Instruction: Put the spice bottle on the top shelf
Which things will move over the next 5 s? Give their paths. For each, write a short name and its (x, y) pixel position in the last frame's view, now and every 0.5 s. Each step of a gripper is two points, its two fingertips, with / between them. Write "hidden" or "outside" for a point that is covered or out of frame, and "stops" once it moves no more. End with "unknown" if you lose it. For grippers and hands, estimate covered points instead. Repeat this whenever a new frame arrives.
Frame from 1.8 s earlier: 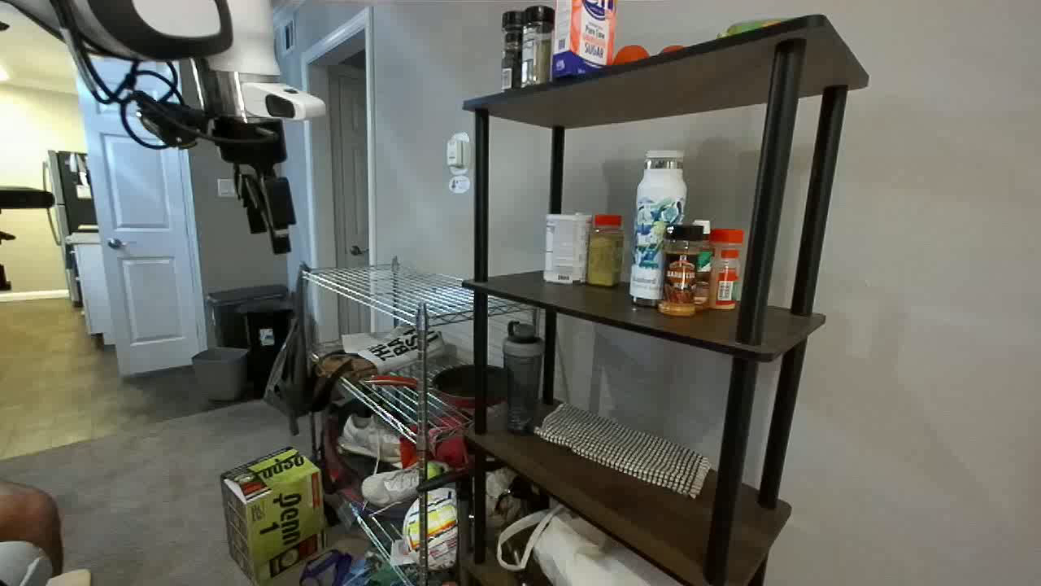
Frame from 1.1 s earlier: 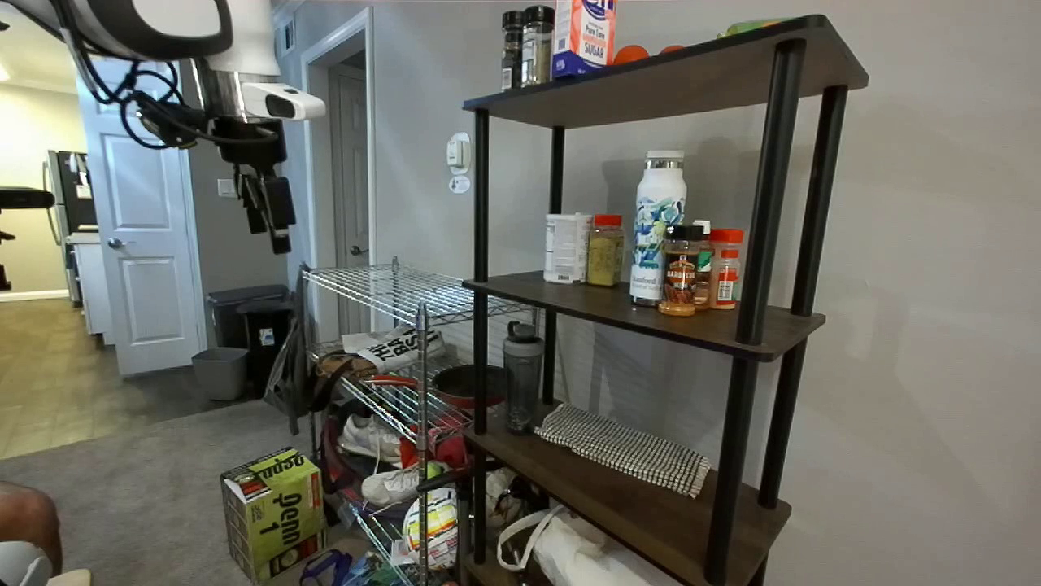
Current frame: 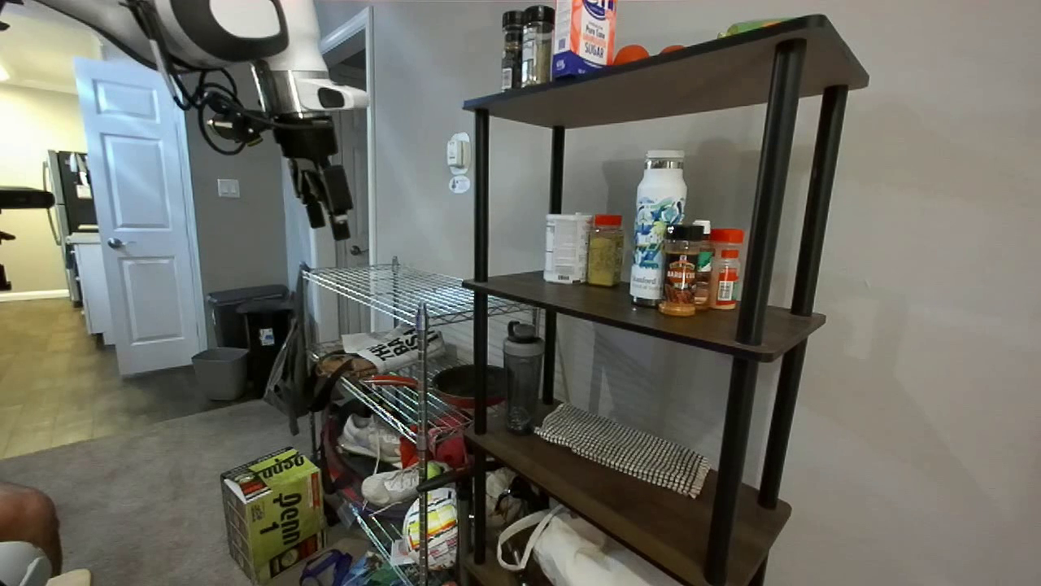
gripper: (342, 239)/(321, 228) (402, 227)/(387, 217) (438, 208)/(431, 200) (448, 200)/(445, 195) (448, 200)/(445, 195) (453, 201)/(450, 196) (496, 211)/(485, 210) (549, 198)/(528, 202) (582, 200)/(559, 206) (597, 218)/(574, 222) (603, 226)/(580, 229)

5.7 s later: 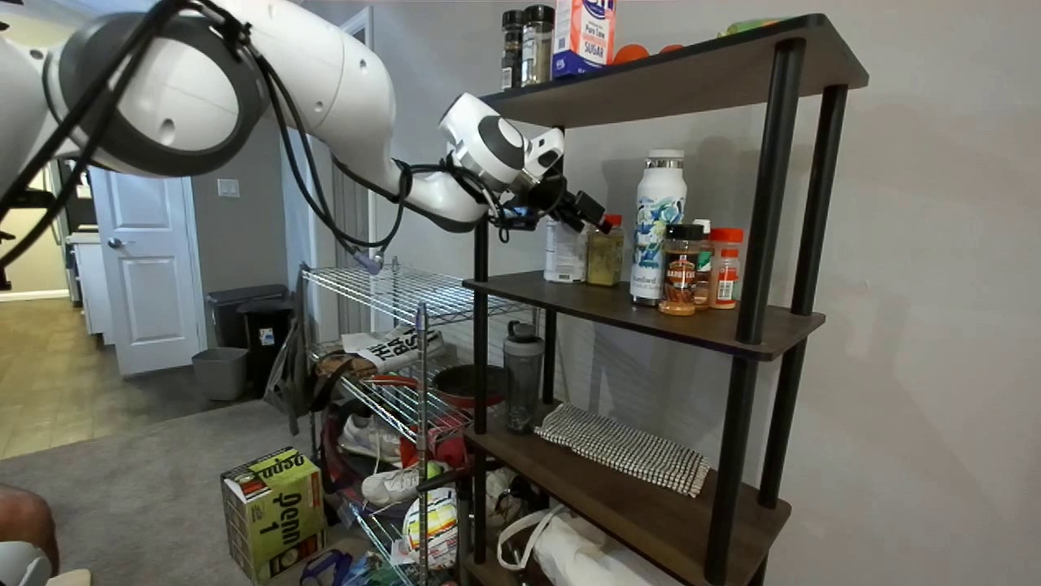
gripper: (609, 230)/(584, 229) (606, 239)/(579, 235) (607, 246)/(580, 242) (607, 247)/(580, 242) (609, 245)/(578, 244) (621, 250)/(586, 247) (629, 250)/(593, 245) (628, 252)/(593, 246) (622, 255)/(598, 250) (625, 255)/(601, 250) (636, 256)/(612, 252)

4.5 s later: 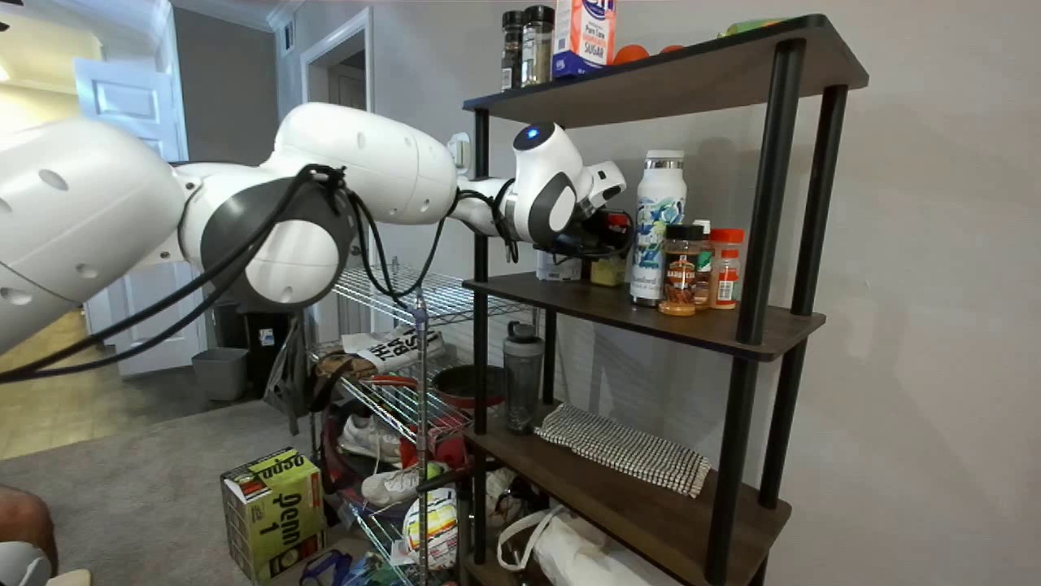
yellow-green spice bottle with red cap: (610, 249) (619, 251) (615, 251) (606, 249) (585, 248) (568, 248) (559, 250) (563, 252) (578, 240) stops
gripper: (625, 255)/(601, 250) (637, 256)/(612, 252) (630, 255)/(606, 251) (627, 252)/(603, 248) (598, 252)/(573, 247) (581, 254)/(556, 248) (572, 254)/(547, 248) (579, 260)/(553, 254) (593, 245)/(566, 239) (611, 243)/(583, 235) (599, 246)/(572, 238)

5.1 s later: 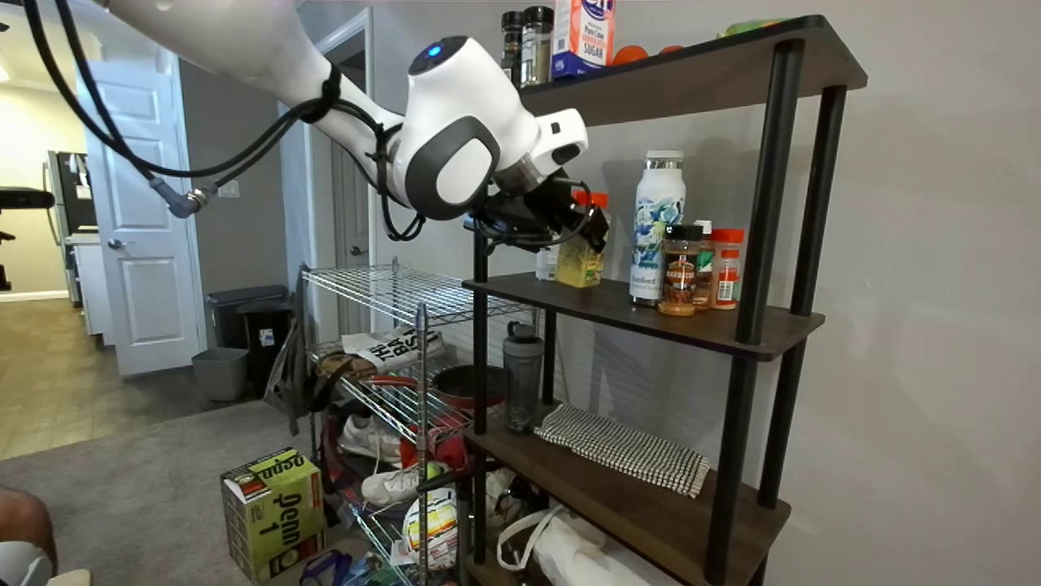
yellow-green spice bottle with red cap: (582, 241) (584, 242) (586, 251) (617, 266) (641, 253) (640, 215) (635, 163) (630, 108) (629, 54) (567, 24) (538, 12)
gripper: (600, 247)/(572, 239) (601, 247)/(573, 239) (604, 258)/(576, 249) (637, 277)/(606, 268) (665, 262)/(628, 257) (671, 224)/(627, 227) (641, 175)/(594, 181) (656, 116)/(608, 118) (663, 70)/(614, 75) (612, 12)/(566, 31) (546, 32)/(507, 55)

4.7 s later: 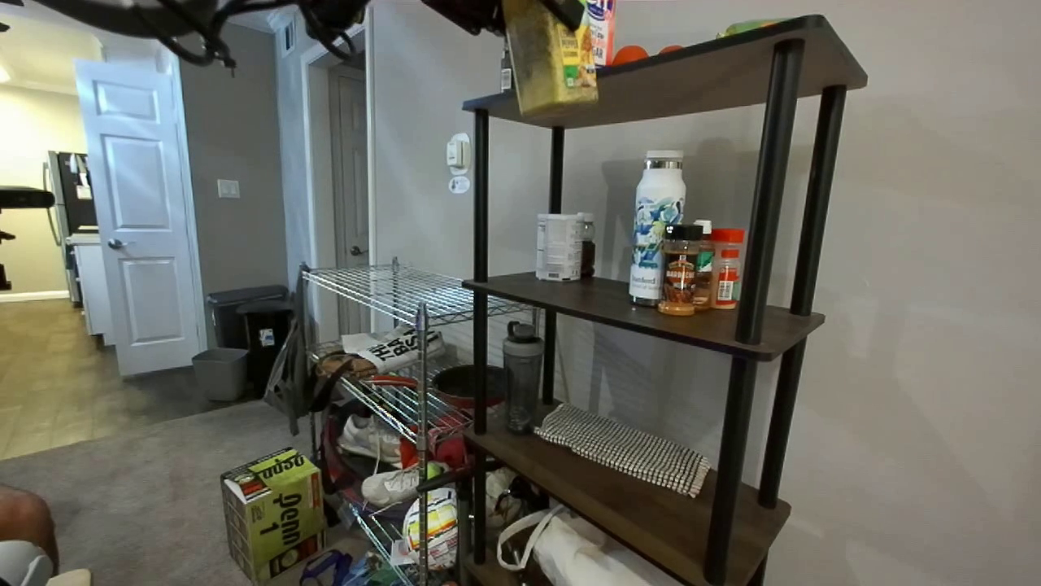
yellow-green spice bottle with red cap: (543, 15) (536, 11) (529, 7) (526, 4) (552, 2) (573, 2) (588, 4) (604, 5) stops
gripper: (579, 21)/(537, 42) (547, 22)/(509, 46) outside outside outside outside outside outside stops

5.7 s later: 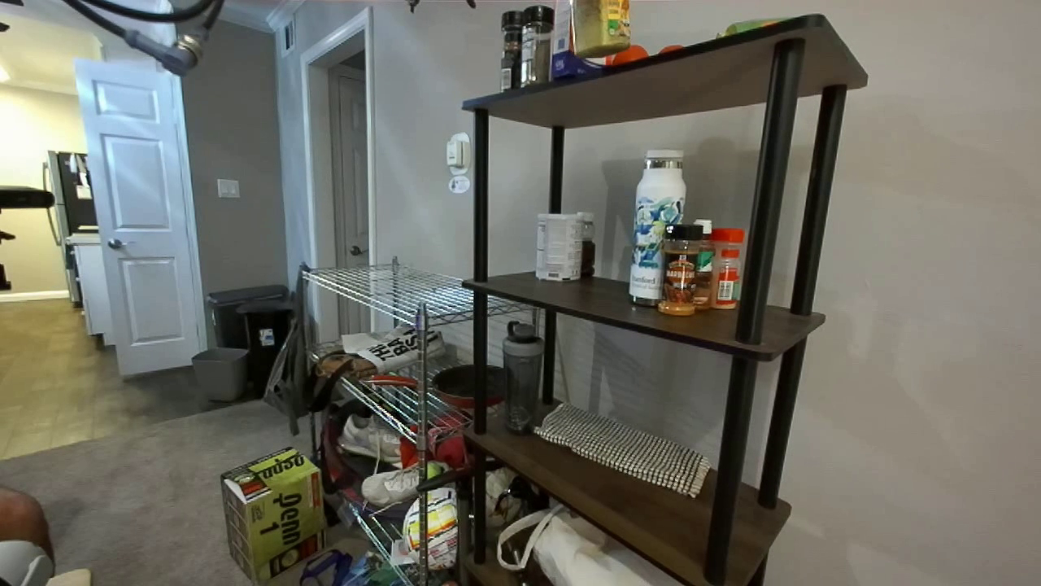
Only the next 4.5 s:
yellow-green spice bottle with red cap: (600, 8) (599, 8) (599, 9) (602, 11) (609, 12) (617, 13) (641, 11) (653, 11) (662, 11) (670, 11)
gripper: outside outside/(591, 2) outside/(589, 4) outside/(594, 12) (631, 8)/(601, 21) (638, 9)/(609, 23) (666, 4)/(635, 19) (677, 6)/(646, 20) (687, 4)/(656, 18) outside/(662, 15)

